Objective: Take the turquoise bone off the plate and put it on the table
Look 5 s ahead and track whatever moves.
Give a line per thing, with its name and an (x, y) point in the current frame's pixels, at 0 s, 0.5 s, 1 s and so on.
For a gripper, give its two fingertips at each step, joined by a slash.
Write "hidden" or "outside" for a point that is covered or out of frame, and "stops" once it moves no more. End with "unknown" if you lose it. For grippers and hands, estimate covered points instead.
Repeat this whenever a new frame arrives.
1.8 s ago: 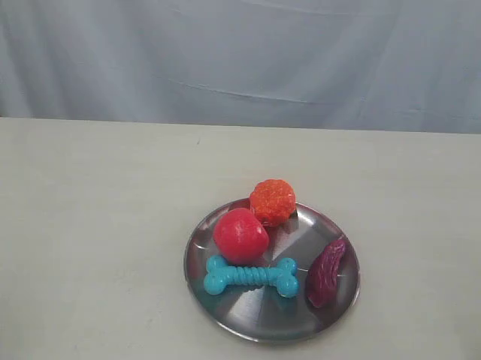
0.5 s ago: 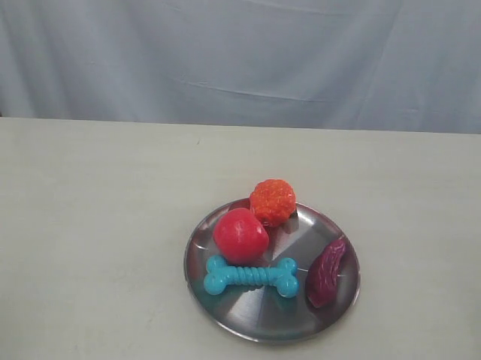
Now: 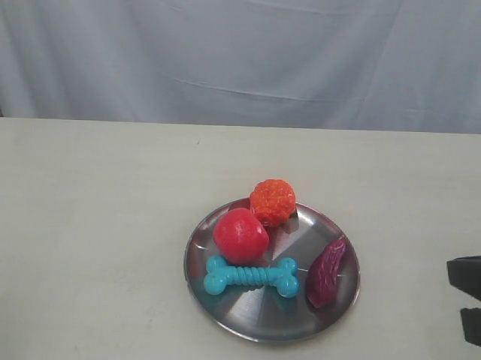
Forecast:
turquoise toy bone: (251, 276) (251, 276) (251, 276) (251, 276) (251, 276) (251, 276) (251, 276) (252, 275) (251, 242) (302, 234) (367, 233)
red toy apple: (240, 236) (240, 236) (240, 236) (240, 236) (240, 234) (231, 228) (230, 225) stops
robot's right gripper: (464, 269)/(464, 269) (397, 276)/(397, 276) (283, 245)/(283, 245) (254, 261)/(254, 261) (252, 289)/(258, 258) (249, 291)/(255, 260) (246, 290)/(253, 260) (247, 284)/(251, 266) (243, 263)/(249, 245) (328, 169)/(347, 159) (401, 208)/(424, 206)

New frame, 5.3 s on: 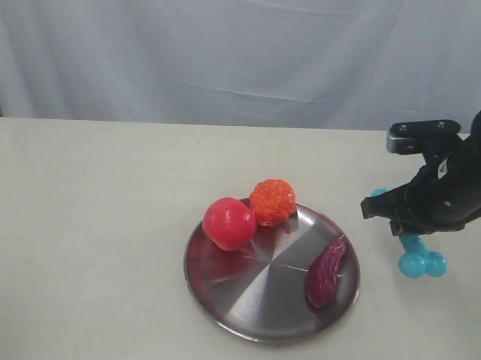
turquoise toy bone: (406, 233) (396, 246) (386, 258) stops
robot's right gripper: (396, 228)/(417, 227) (380, 249)/(400, 248) (375, 258)/(394, 257) (375, 258)/(394, 257) (371, 241)/(409, 240) (413, 212)/(465, 208) outside outside outside outside outside

